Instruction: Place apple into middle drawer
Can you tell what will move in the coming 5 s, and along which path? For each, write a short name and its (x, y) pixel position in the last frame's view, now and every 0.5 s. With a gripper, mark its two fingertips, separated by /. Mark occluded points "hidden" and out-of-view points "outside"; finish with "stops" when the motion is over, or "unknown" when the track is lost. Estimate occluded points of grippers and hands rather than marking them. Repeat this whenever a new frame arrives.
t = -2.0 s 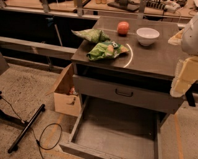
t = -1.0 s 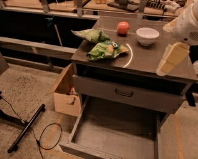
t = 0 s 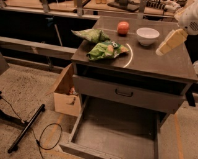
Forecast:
robot gripper: (159, 53)/(175, 16) (150, 45)/(164, 14) (141, 40)/(154, 14) (132, 37)/(145, 15) (124, 36)/(137, 16) (118, 34)/(130, 16) (116, 33)/(127, 16) (114, 31)/(125, 16) (112, 31)/(123, 16) (111, 32)/(122, 17) (110, 33)/(121, 19)

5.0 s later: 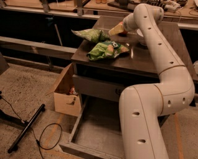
red apple: (123, 28) (123, 28) (123, 28) (120, 27) (120, 25) (127, 19) (138, 16) (156, 14) (174, 12) (183, 20) (166, 49)
robot gripper: (110, 33)/(121, 19) (110, 34)/(120, 19) (111, 34)/(120, 21) (114, 31)/(119, 23) (114, 29)/(119, 21) (122, 24)/(127, 14) (134, 23)/(139, 11) (152, 23)/(156, 9) (169, 24)/(174, 7) (177, 33)/(183, 12) (162, 61)/(168, 40)

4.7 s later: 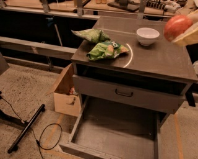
red apple: (179, 29) (159, 59) (152, 70) (153, 88) (145, 107) (130, 125) (114, 130) (106, 131) (106, 134) (107, 137) (107, 136)
robot gripper: (173, 42)/(180, 20) (157, 70)/(161, 50) (150, 80)/(154, 61) (151, 99)/(156, 80) (143, 119)/(148, 99) (127, 137)/(133, 117) (111, 141)/(118, 124) (103, 140)/(109, 125) (104, 143)/(109, 128) (105, 145)/(109, 132) (105, 144)/(110, 131)

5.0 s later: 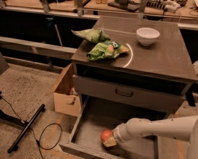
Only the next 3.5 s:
red apple: (107, 136) (110, 132) (113, 129) (116, 126) (120, 124) (123, 123) stops
robot gripper: (105, 144)/(110, 131) (107, 140)/(112, 128) (110, 135)/(115, 124) (115, 132)/(120, 120) (124, 132)/(131, 114) (136, 130)/(143, 109) (142, 126)/(149, 108) (145, 123)/(151, 109)

